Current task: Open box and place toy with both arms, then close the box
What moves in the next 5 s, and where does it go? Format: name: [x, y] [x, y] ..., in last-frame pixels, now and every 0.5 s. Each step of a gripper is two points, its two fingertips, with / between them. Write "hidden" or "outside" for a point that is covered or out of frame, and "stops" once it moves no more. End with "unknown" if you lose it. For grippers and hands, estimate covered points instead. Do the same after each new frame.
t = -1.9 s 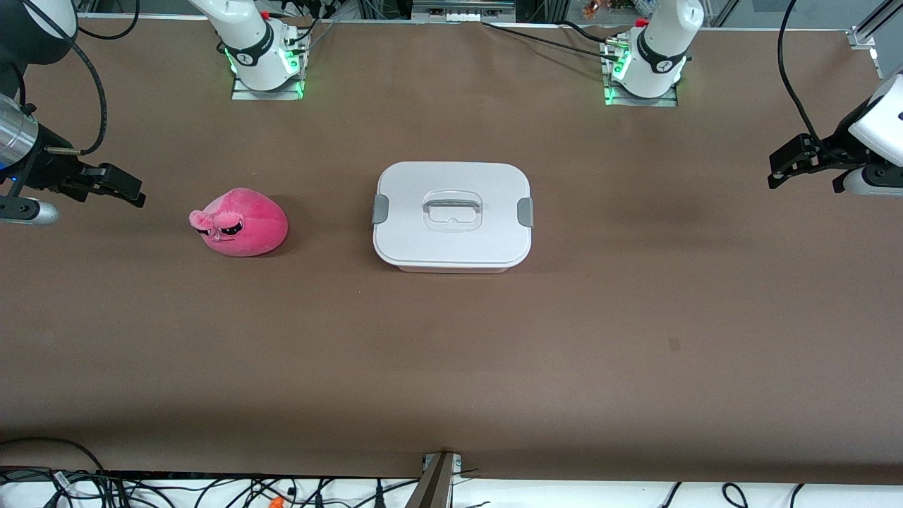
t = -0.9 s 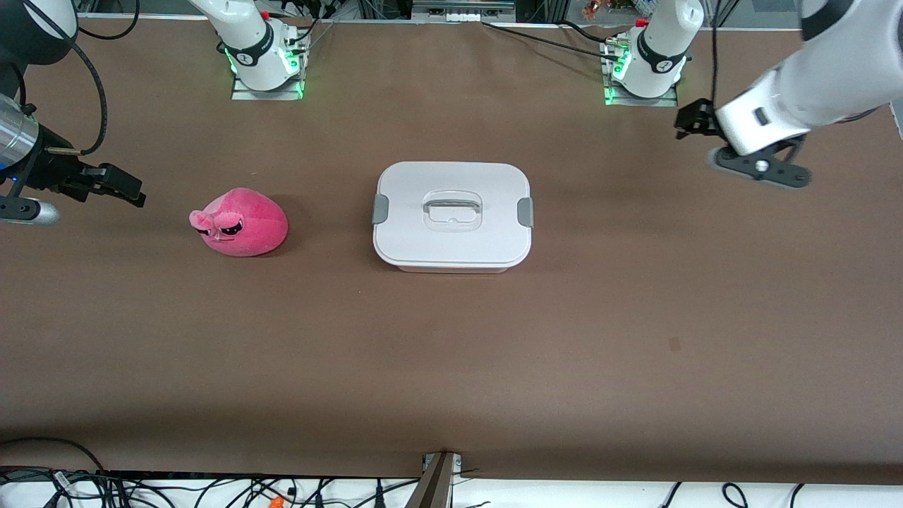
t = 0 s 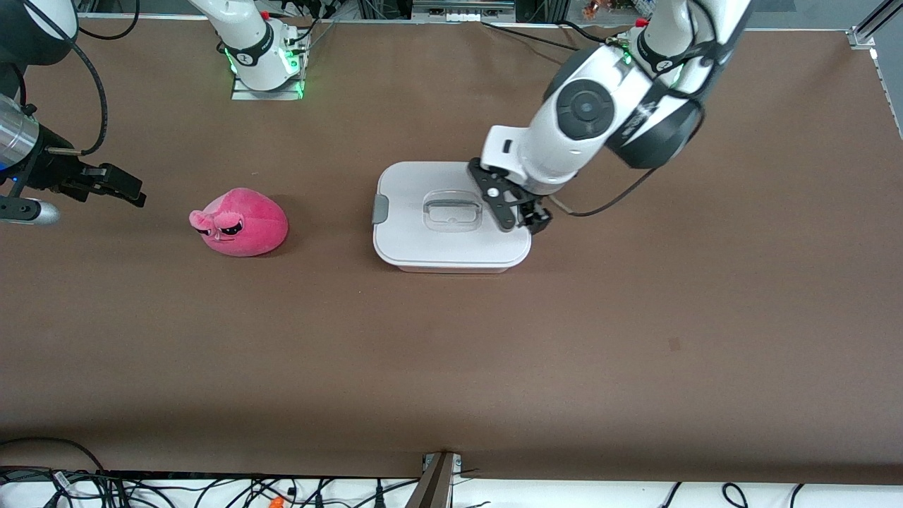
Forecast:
white box lid with handle: [453, 214] [453, 214] [453, 214] [453, 214] [453, 213] [467, 197] [489, 180] [591, 190] [693, 201] [743, 210] [742, 213]
robot's left gripper: [497, 184]/[520, 223] [461, 204]/[474, 241] [458, 199]/[470, 236] [452, 188]/[461, 222] [455, 205]/[457, 211] [454, 197]/[454, 199] [484, 170]/[485, 173] [591, 178]/[592, 182] [722, 199]/[724, 203] [747, 212]/[748, 215] [747, 214]/[747, 218]
robot's right gripper: [89, 196]/[141, 202] [89, 196]/[141, 202] [89, 196]/[141, 202] [89, 196]/[141, 202] [130, 185]/[181, 189] [186, 206]/[232, 208] [198, 210]/[241, 212] [206, 211]/[248, 212] [209, 219]/[250, 219] [227, 219]/[238, 219] [232, 203]/[238, 203]

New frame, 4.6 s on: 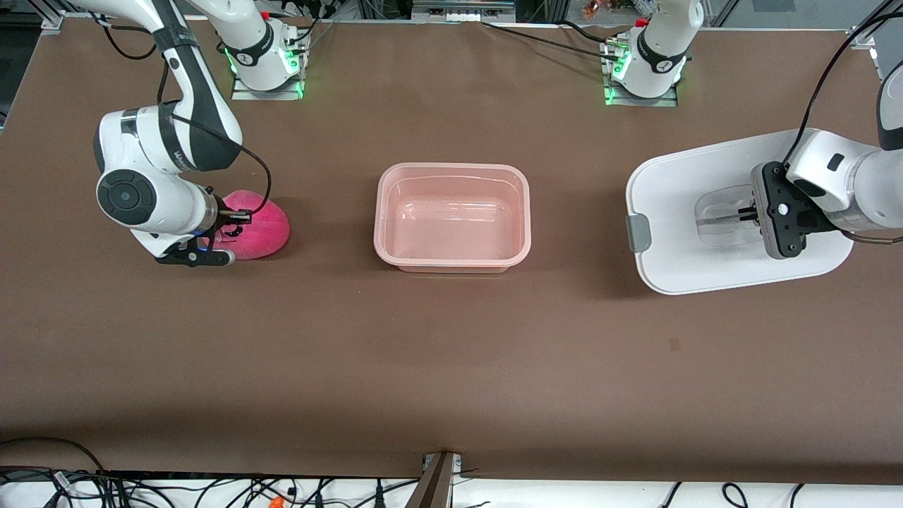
white box lid with handle: [741, 212] [742, 213] [742, 213] [743, 213] [744, 213] [745, 213] [744, 213] [741, 213] [660, 206] [536, 205] [500, 210]
pink plush toy: [244, 224] [264, 215] [372, 183] [427, 188] [468, 192] [483, 185] [454, 226] [439, 224] [439, 224] [439, 224] hidden
robot's left gripper: [746, 213]/[746, 217] [747, 214]/[747, 218] [747, 214]/[748, 218] [748, 214]/[749, 218] [749, 214]/[750, 218] [750, 214]/[751, 218] [751, 214]/[752, 218] [747, 214]/[748, 218] [664, 204]/[664, 208] [533, 200]/[532, 204] [471, 209]/[470, 212]
robot's right gripper: [228, 219]/[236, 219] [247, 194]/[253, 194] [357, 155]/[363, 156] [426, 152]/[430, 154] [448, 185]/[451, 189] [458, 179]/[461, 183] [434, 177]/[451, 198] [329, 201]/[359, 222] [193, 224]/[242, 223] [101, 233]/[156, 231] [96, 204]/[150, 201]

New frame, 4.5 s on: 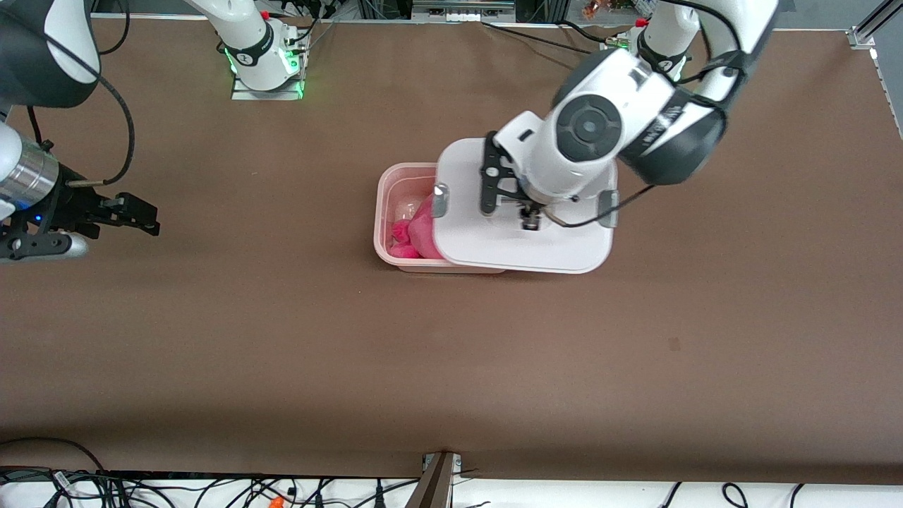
white box lid with handle: [525, 205] [498, 210] [471, 215] [454, 218] stops
robot's left gripper: [524, 201]/[523, 205] [469, 208]/[468, 211] [458, 212]/[458, 215] [458, 209]/[458, 212] [457, 208]/[457, 211] [459, 204]/[458, 206] [463, 196]/[463, 209] [484, 170]/[487, 209] [599, 188]/[625, 231] [703, 193]/[746, 231] [728, 163]/[784, 189]
robot's right gripper: [100, 232]/[155, 230] [96, 203]/[150, 201] stops

